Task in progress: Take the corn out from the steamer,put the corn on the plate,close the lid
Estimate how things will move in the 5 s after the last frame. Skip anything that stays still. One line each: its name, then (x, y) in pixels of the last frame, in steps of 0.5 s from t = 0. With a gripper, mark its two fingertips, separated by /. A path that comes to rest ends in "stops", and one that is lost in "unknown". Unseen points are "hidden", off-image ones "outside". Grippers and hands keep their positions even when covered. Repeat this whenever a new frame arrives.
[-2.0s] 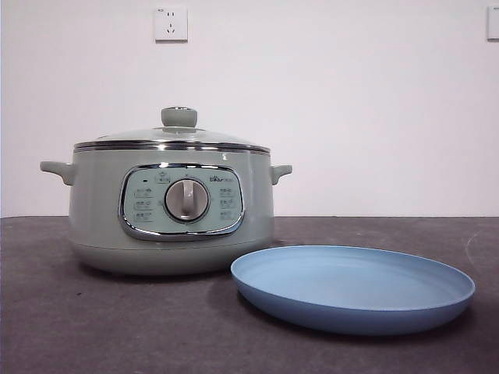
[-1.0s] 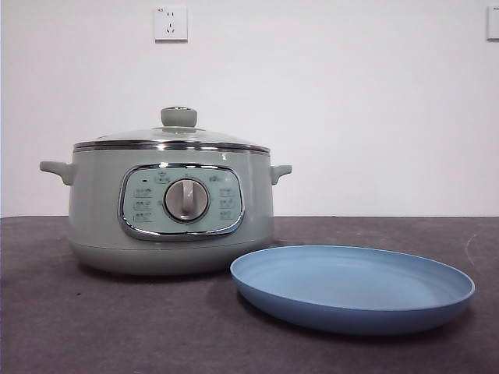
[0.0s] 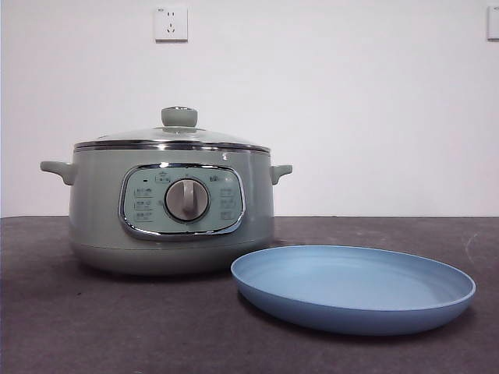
glass lid with knob: (172, 138) (172, 138) (172, 138) (172, 138) (172, 138) (172, 138) (172, 138) (172, 138) (165, 118) (143, 60) (87, 0)
left gripper: outside outside outside (115, 36)/(162, 27) (154, 93)/(199, 82) (162, 120)/(208, 118) (167, 126)/(207, 127) (171, 126)/(201, 125) (164, 101)/(194, 101) (144, 41)/(176, 36) outside
right gripper: outside outside outside outside outside outside outside outside (405, 0)/(469, 3) (380, 0)/(446, 5) (278, 2)/(345, 39)

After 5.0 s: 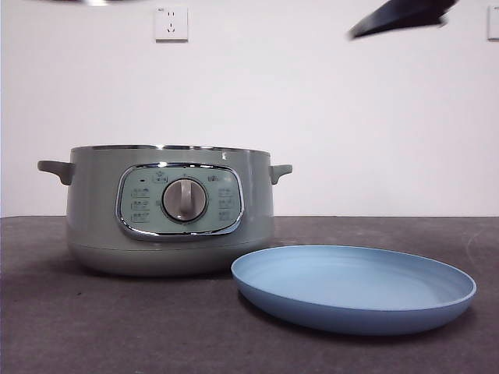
glass lid with knob: (87, 0) hidden hidden hidden hidden hidden hidden hidden hidden (102, 8) (145, 77)
yellow corn cob: hidden hidden hidden hidden (191, 152) (295, 22) (325, 171) (363, 260) (374, 275) stops
right gripper: (282, 0)/(349, 37) (192, 43)/(253, 87) (159, 146)/(231, 165) (162, 200)/(197, 204) (165, 154)/(198, 153) (262, 36)/(293, 42) (288, 176)/(327, 169) (321, 255)/(363, 246) (324, 270)/(377, 266) (345, 118)/(434, 148) outside

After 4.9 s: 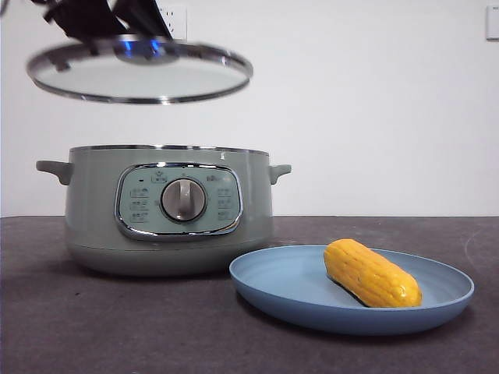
glass lid with knob: (140, 68) (161, 114) (170, 133) (171, 137) stops
left gripper: (141, 51)/(176, 49) (161, 97)/(192, 95) (170, 120)/(199, 119) (170, 126)/(200, 124) (168, 126)/(200, 125) (153, 97)/(202, 89) (104, 33)/(158, 8) outside outside outside outside

